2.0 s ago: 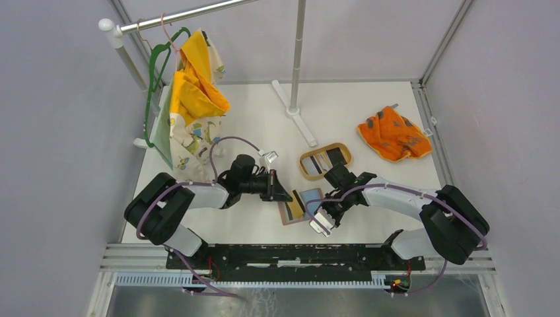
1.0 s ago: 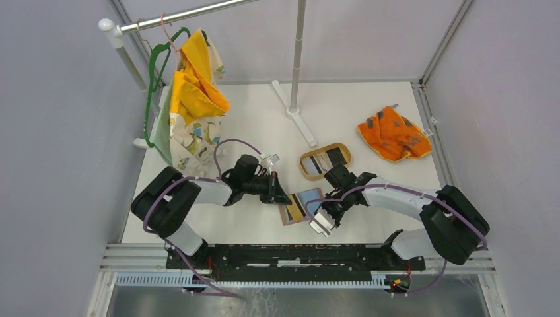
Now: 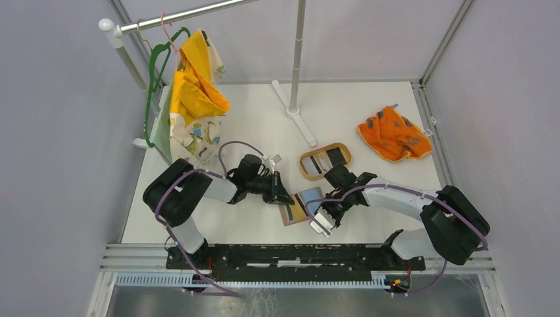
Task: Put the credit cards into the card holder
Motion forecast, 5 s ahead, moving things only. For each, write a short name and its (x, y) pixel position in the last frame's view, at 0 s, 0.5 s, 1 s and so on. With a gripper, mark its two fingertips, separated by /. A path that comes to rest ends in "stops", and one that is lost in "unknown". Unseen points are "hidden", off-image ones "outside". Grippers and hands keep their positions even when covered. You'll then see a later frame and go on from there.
gold credit card: (297, 206) (297, 206) (298, 206) (298, 206) (299, 206) hidden hidden hidden hidden (312, 204) (312, 204)
robot's left gripper: (294, 203)/(294, 203) (294, 203)/(294, 203) (295, 203)/(295, 203) (296, 203)/(296, 203) (298, 202)/(298, 202) (298, 202)/(298, 202) (298, 202)/(299, 202) (298, 202)/(300, 201) (298, 201)/(301, 200) (297, 192)/(302, 192) (300, 189)/(305, 193)
robot's right gripper: (320, 219)/(316, 214) (321, 218)/(317, 214) (321, 218)/(317, 213) (320, 218)/(316, 213) (320, 218)/(315, 213) (292, 211)/(291, 210) (290, 206)/(290, 206) (294, 205)/(294, 205) (307, 200)/(306, 199) (312, 196)/(309, 187) (329, 191)/(331, 163)

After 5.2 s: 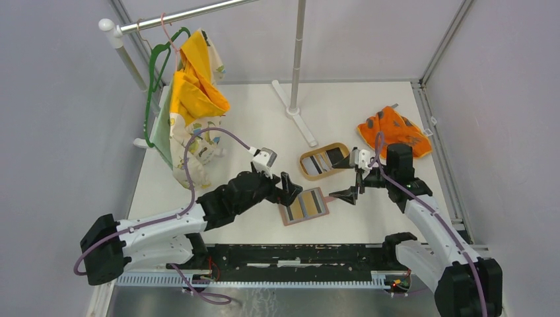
robot's left gripper: (281, 179)/(301, 187) (276, 178)/(295, 186) (272, 185)/(290, 194) (269, 193)/(286, 202) (265, 193)/(282, 199) (275, 189)/(291, 193) (293, 192)/(296, 193) (298, 200)/(298, 200) stops
robot's right gripper: (329, 193)/(332, 167) (337, 190)/(341, 166) (344, 190)/(349, 166) (330, 202)/(332, 177) (317, 212)/(316, 190) (313, 209)/(319, 199) (313, 204)/(320, 199) (314, 203)/(320, 199) (313, 200)/(317, 198) (311, 199)/(315, 197) (309, 198)/(312, 198)

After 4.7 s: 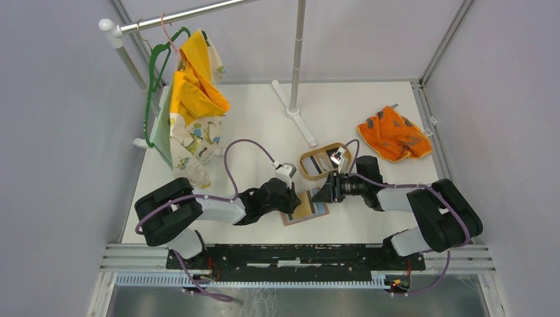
gold credit card: (307, 202) (304, 202) (299, 204) (294, 207) stops
robot's left gripper: (300, 201)/(300, 201) (300, 200)/(300, 200) (293, 199)/(293, 199) (278, 200)/(278, 200) (273, 191)/(283, 193) (277, 183)/(293, 186) (283, 176)/(299, 177) (291, 172)/(304, 171) (299, 171)/(305, 171) stops
robot's right gripper: (311, 200)/(314, 199) (308, 197)/(309, 196) (302, 202)/(304, 201) (291, 205)/(292, 203) (300, 171)/(302, 161) (313, 154)/(318, 142) (313, 161)/(321, 154) (315, 161)/(324, 155) (313, 160)/(321, 155) (309, 164)/(315, 161) (309, 160)/(313, 159)

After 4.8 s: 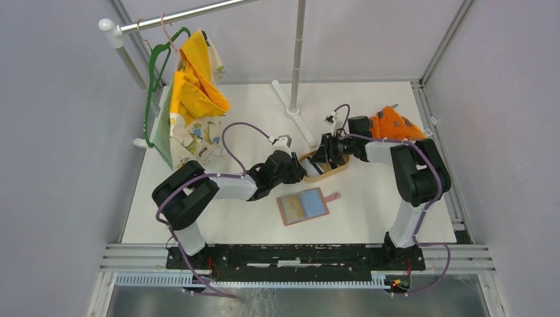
black credit card: (336, 158) (337, 159) (337, 159) (337, 159) (337, 160) (337, 160) (337, 160) (337, 159) (336, 151) (334, 153) (323, 169)
robot's left gripper: (301, 172)/(305, 172) (302, 171)/(305, 171) (302, 171)/(305, 171) (302, 171)/(306, 170) (303, 171)/(307, 171) (303, 171)/(307, 171) (303, 171)/(307, 171) (304, 167)/(309, 167) (293, 164)/(301, 165) (275, 172)/(288, 179) (284, 185)/(294, 194)
robot's right gripper: (310, 161)/(314, 160) (306, 162)/(309, 161) (308, 168)/(312, 166) (314, 165)/(317, 164) (312, 169)/(316, 168) (312, 169)/(315, 168) (317, 166)/(319, 165) (322, 162)/(323, 162) (332, 155)/(332, 155) (334, 152)/(334, 152) (324, 170)/(324, 170)

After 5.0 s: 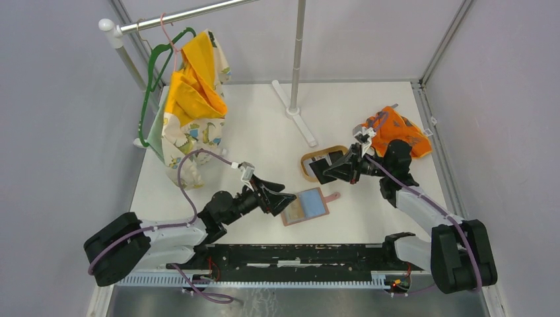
black credit card: (322, 171) (310, 183) (307, 186) (307, 191) (306, 199) (306, 203) (308, 196) stops
robot's left gripper: (285, 186)/(295, 195) (300, 190)/(309, 200) (313, 191)/(313, 191) (311, 199)/(311, 199) (306, 209)/(306, 209) (305, 209)/(305, 209) (296, 199)/(303, 209) (275, 202)/(284, 205) (273, 208)/(284, 209) (278, 205)/(286, 207) (282, 202)/(287, 203)
robot's right gripper: (323, 171)/(323, 171) (312, 184)/(312, 184) (310, 188)/(310, 188) (313, 193)/(310, 174) (311, 201)/(309, 193) (309, 203)/(309, 201) (310, 195)/(310, 195) (313, 197)/(313, 197) (312, 195)/(312, 195) stops

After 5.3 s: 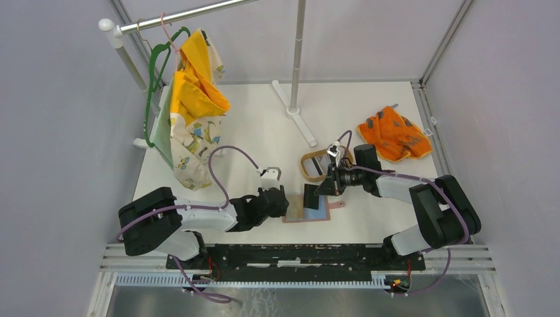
black credit card: (312, 196) (313, 200) (313, 203) (312, 204) (312, 205) (310, 208) stops
robot's right gripper: (314, 192)/(314, 192) (320, 194)/(320, 194) (316, 199)/(316, 199) (317, 200)/(317, 200) (316, 202)/(316, 202) (314, 203)/(314, 203) stops

